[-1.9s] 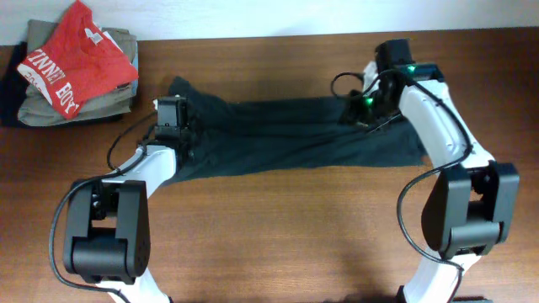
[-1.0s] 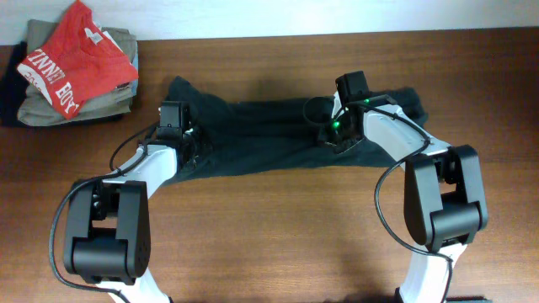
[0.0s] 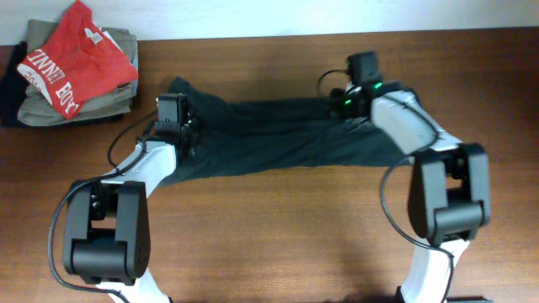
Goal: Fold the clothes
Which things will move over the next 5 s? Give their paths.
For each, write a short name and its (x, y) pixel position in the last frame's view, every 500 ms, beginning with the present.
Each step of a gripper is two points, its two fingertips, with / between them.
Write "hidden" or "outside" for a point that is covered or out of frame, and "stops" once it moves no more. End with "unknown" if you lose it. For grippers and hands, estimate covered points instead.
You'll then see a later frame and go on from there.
dark green Nike T-shirt: (290, 135) (290, 135) (284, 137) (280, 145) (280, 145) (280, 145) (276, 146) (266, 146) (262, 147) stops
robot's left gripper: (193, 131)/(203, 127) (197, 142)/(197, 142) (175, 162)/(175, 162) (148, 173)/(152, 170) (128, 176)/(162, 151) stops
robot's right gripper: (331, 107)/(351, 113) (386, 128)/(392, 131) (387, 148)/(387, 148) (406, 147)/(416, 153) (412, 118)/(444, 135) (393, 129)/(411, 138) (405, 144)/(406, 144) (356, 123)/(357, 123) (292, 132)/(322, 135) (323, 97)/(358, 106) (292, 108)/(304, 111)

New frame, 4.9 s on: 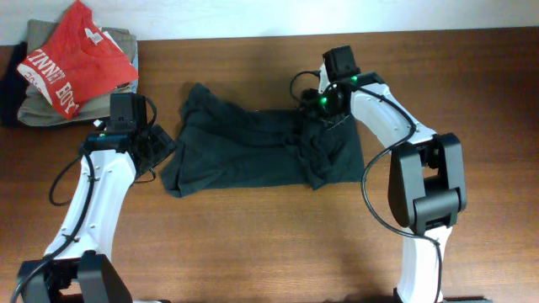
robot's left gripper: (130, 174)/(163, 148) (130, 174)/(163, 148) (132, 174)/(165, 148) (133, 174)/(166, 148) (133, 174)/(166, 148) (133, 173)/(166, 148) (133, 173)/(166, 148) (154, 160)/(189, 146) (163, 135)/(192, 128) (169, 138)/(196, 131) (196, 142)/(217, 139)
robot's right gripper: (298, 111)/(315, 115) (281, 103)/(312, 111) (325, 137)/(342, 140) (295, 165)/(311, 166) (268, 168)/(289, 168) (300, 120)/(318, 123) (251, 142)/(273, 142) (375, 74)/(416, 85) (462, 90)/(502, 111) stops

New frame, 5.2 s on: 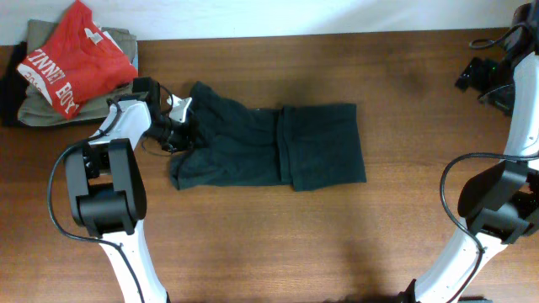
dark green Nike T-shirt: (266, 145) (231, 144) (243, 145) (266, 145) (273, 143) (275, 144) stops
robot's left gripper: (208, 144)/(208, 144) (154, 134)/(154, 134) (222, 118)/(223, 118) (271, 144)/(272, 144) (285, 142)/(308, 148) (318, 126)/(343, 133) (256, 102)/(284, 104) (277, 115)/(304, 119) (297, 123)/(299, 124) (317, 130)/(318, 131) (311, 123)/(347, 138)

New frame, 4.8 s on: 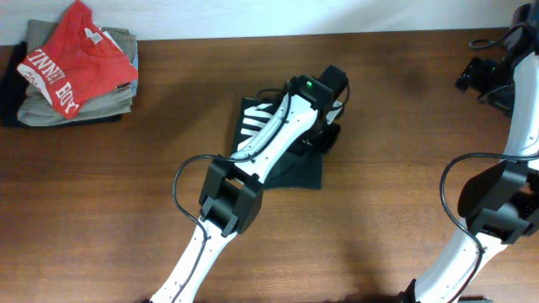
dark green Nike T-shirt: (279, 142) (279, 141) (279, 141) (279, 141) (279, 141) (286, 145) (294, 150) stops
robot's left gripper: (314, 143)/(330, 150) (303, 96)/(343, 114) (240, 121)/(279, 127) (261, 150)/(298, 159) (273, 160)/(296, 167) (326, 187)/(326, 187) (323, 179)/(355, 201) (323, 171)/(328, 173) (363, 190)/(365, 192) (305, 105)/(330, 110) (320, 129)/(343, 134)

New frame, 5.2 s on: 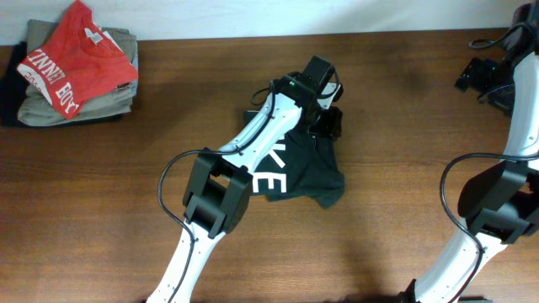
dark green Nike T-shirt: (293, 151) (297, 151) (301, 156) (303, 157) (304, 156) (304, 156) (304, 156) (293, 156) (274, 157) stops
robot's left gripper: (327, 128)/(342, 132) (341, 132)/(341, 132) (347, 163)/(366, 170) (340, 105)/(372, 119) (349, 124)/(352, 126) (345, 106)/(348, 107) (275, 90)/(276, 91) (267, 153)/(267, 153) (231, 147)/(231, 147) stops
robot's right gripper: (465, 91)/(505, 113) (465, 91)/(505, 113) (465, 91)/(505, 113) (465, 91)/(505, 113) (465, 91)/(505, 113) (465, 91)/(505, 113) (465, 91)/(505, 113) (465, 91)/(505, 113) (465, 91)/(505, 113) (468, 56)/(505, 80) (346, 72)/(347, 72)

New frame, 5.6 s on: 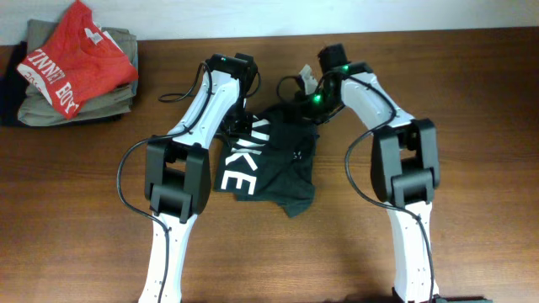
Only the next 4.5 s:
dark green Nike T-shirt: (270, 157) (292, 138) (293, 137) (289, 137) (286, 138) (287, 138) (287, 143) (285, 148) stops
robot's left gripper: (232, 145)/(232, 145) (213, 144)/(213, 144) (283, 123)/(283, 123) (264, 144)/(264, 144) (242, 126)/(242, 126) (286, 166)/(286, 166) (279, 185)/(279, 185) (260, 198)/(260, 198) (241, 146)/(279, 155) (218, 94)/(251, 102)
robot's right gripper: (287, 120)/(287, 120) (317, 108)/(317, 108) (320, 108)/(320, 108) (327, 107)/(327, 107) (359, 87)/(359, 87) (338, 83)/(338, 83) (321, 111)/(321, 111) (330, 110)/(330, 110) (336, 61)/(370, 73) (434, 50)/(467, 71)

